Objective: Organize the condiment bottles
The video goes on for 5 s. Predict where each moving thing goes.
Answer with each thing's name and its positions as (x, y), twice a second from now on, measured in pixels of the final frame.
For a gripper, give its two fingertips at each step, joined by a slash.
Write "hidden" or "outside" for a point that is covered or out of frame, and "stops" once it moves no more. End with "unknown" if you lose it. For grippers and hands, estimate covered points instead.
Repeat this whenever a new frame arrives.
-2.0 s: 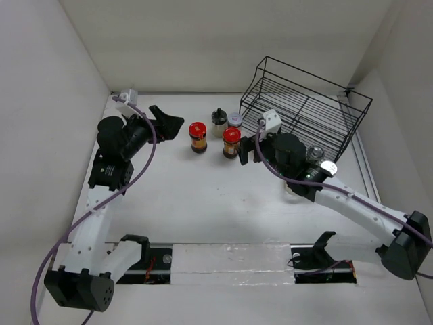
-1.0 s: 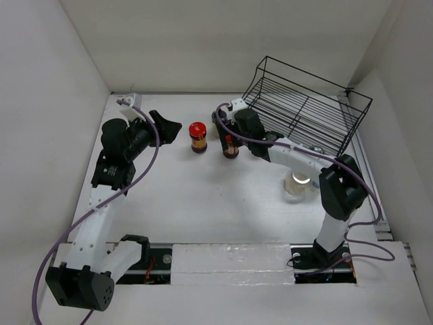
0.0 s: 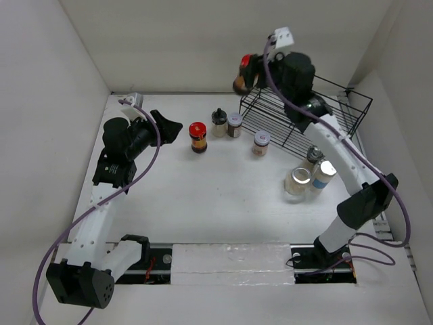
red-lidded dark sauce jar: (245, 74) (264, 54) (275, 49) (275, 57) (276, 71) (275, 74) stops
silver-capped bottle with blue label: (323, 177) (323, 177) (323, 177) (323, 177) (323, 177) (323, 177) (323, 177) (323, 177) (323, 177) (324, 177) (320, 109)
robot's right gripper: (241, 69)/(259, 63) (263, 23)/(282, 21) (269, 41)/(287, 40) (273, 45)/(291, 45) (270, 64)/(287, 63) (269, 58)/(292, 58) (302, 110)/(325, 117) (322, 155)/(346, 168) (323, 160)/(343, 170) (324, 166)/(339, 173) (319, 93)/(337, 97)

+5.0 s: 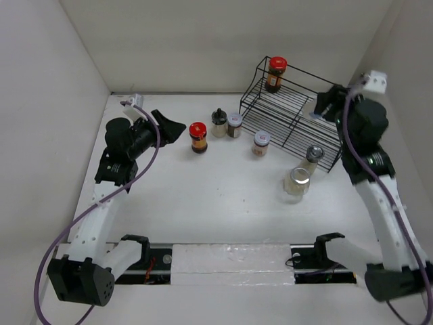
silver-capped bottle with blue label: (320, 107) (301, 59) (302, 64) (296, 78) stops
tall dark-topped spice grinder: (311, 161) (311, 161) (311, 161) (311, 161) (311, 161) (311, 161) (310, 161) (305, 156) (296, 131) (321, 78) (322, 73)
robot's right gripper: (318, 93)/(337, 96) (294, 46)/(310, 46) (295, 53)/(311, 53) (289, 70)/(304, 69) (292, 54)/(316, 54) (303, 128)/(327, 133) (303, 149)/(327, 152) (304, 148)/(320, 151) (289, 114)/(308, 114) (321, 58)/(340, 59) (320, 54)/(338, 55)

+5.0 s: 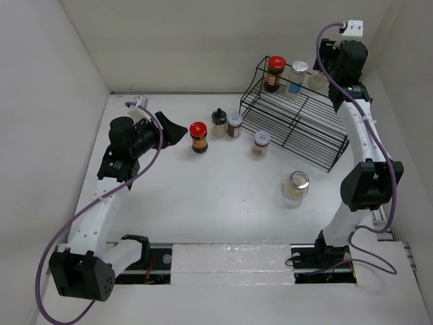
red-lidded jar with orange label: (198, 137) (198, 137) (198, 137) (198, 137) (198, 137) (202, 134) (211, 126) (310, 66) (350, 80) (353, 85) (341, 102)
tall dark-topped spice grinder: (322, 72) (318, 88) (316, 94) stops
robot's left gripper: (173, 131)/(186, 128) (173, 131)/(187, 128) (172, 131)/(186, 128) (165, 129)/(174, 126) (161, 127)/(173, 124) (161, 127)/(173, 123) (162, 127)/(174, 124) (164, 126)/(175, 123) (165, 126)/(176, 123) stops
robot's right gripper: (320, 54)/(338, 55) (313, 76)/(330, 76) (309, 76)/(333, 76) (242, 83)/(252, 78) (201, 143)/(213, 127) (192, 142)/(202, 128) (200, 140)/(210, 128) (316, 58)/(340, 55) (352, 71)/(374, 74) (347, 75)/(367, 78) (335, 90)/(357, 94)

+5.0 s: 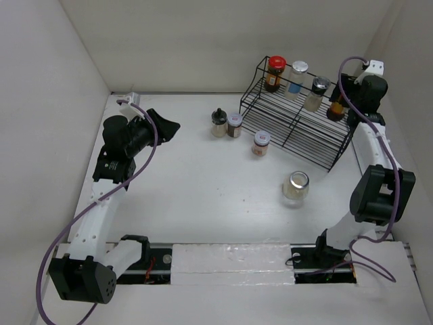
wide clear glass jar: (296, 187) (296, 187) (296, 187) (296, 187) (290, 177) (266, 124) (265, 87) (265, 93) stops
robot's right gripper: (335, 90)/(357, 94) (328, 81)/(337, 82) (284, 163)/(308, 163) (285, 177)/(309, 178) (289, 179)/(308, 180) (258, 110)/(277, 108) (259, 79)/(277, 76) (258, 88)/(276, 84) (259, 88)/(282, 84) (244, 136)/(265, 131) (250, 141)/(272, 139)

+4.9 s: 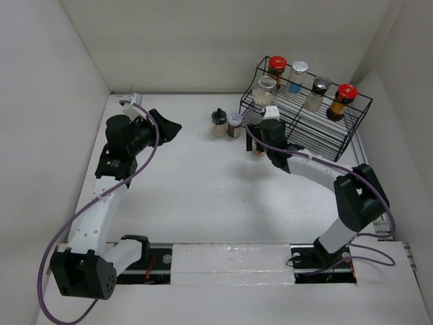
small white-lidded beige jar: (260, 144) (259, 144) (250, 146) (287, 102) stops
small white-lidded jar with dark label: (234, 125) (234, 125) (234, 125) (234, 125) (234, 125) (234, 125) (234, 125) (233, 125) (233, 126) (231, 130) (229, 134)
robot's right gripper: (250, 140)/(272, 138) (251, 138)/(270, 137) (245, 141)/(260, 137) (282, 88)/(300, 88) (282, 97)/(299, 96) (274, 87)/(295, 84) (230, 128)/(243, 122) (225, 129)/(241, 122) (219, 118)/(236, 112) (221, 128)/(237, 121) (223, 131)/(241, 123)

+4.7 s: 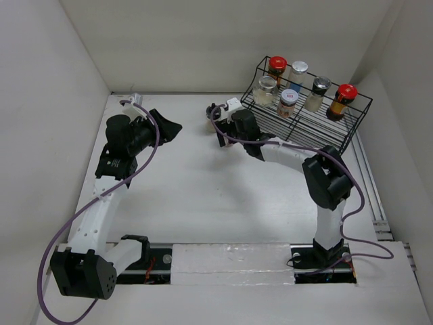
small white-lidded jar with dark label: (229, 135) (229, 133) (255, 114) (322, 92) (312, 110) (310, 114) stops
robot's right gripper: (219, 135)/(237, 127) (220, 129)/(236, 122) (230, 130)/(244, 123) (317, 80)/(337, 81) (305, 107)/(321, 107) (301, 104)/(323, 104) (218, 103)/(235, 92) (205, 124)/(221, 113) (204, 120)/(214, 114) (198, 96)/(217, 84) (197, 121)/(213, 111)

